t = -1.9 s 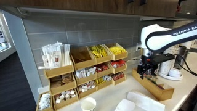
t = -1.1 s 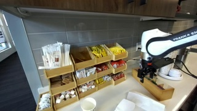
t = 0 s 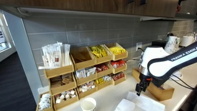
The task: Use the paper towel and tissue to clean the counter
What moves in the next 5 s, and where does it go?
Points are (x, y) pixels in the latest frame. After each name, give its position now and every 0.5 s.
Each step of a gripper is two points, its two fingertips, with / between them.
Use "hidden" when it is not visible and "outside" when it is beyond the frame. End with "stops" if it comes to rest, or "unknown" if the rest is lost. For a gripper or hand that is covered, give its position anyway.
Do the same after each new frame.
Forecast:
large white paper towel: (145, 104) (145, 104) (145, 104) (145, 104) (148, 102) (152, 102) (158, 105) (158, 108) (157, 110) hidden hidden
gripper: (143, 91)/(138, 95) (144, 91)/(138, 96) (146, 90)/(140, 96) (147, 94)/(142, 98) (149, 97)/(147, 99) (152, 97)/(152, 98) (158, 101)/(159, 102) (159, 104)/(160, 105) (158, 109)/(159, 110) outside outside

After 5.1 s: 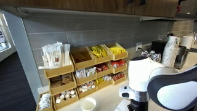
gripper: outside outside outside outside outside outside outside outside outside outside (117, 110)/outside

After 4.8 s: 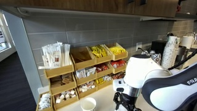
gripper: (117, 109)/outside outside outside outside outside outside outside outside outside outside outside

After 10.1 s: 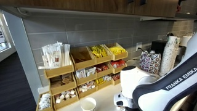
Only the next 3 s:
gripper: outside outside outside outside outside outside (129, 102)/outside

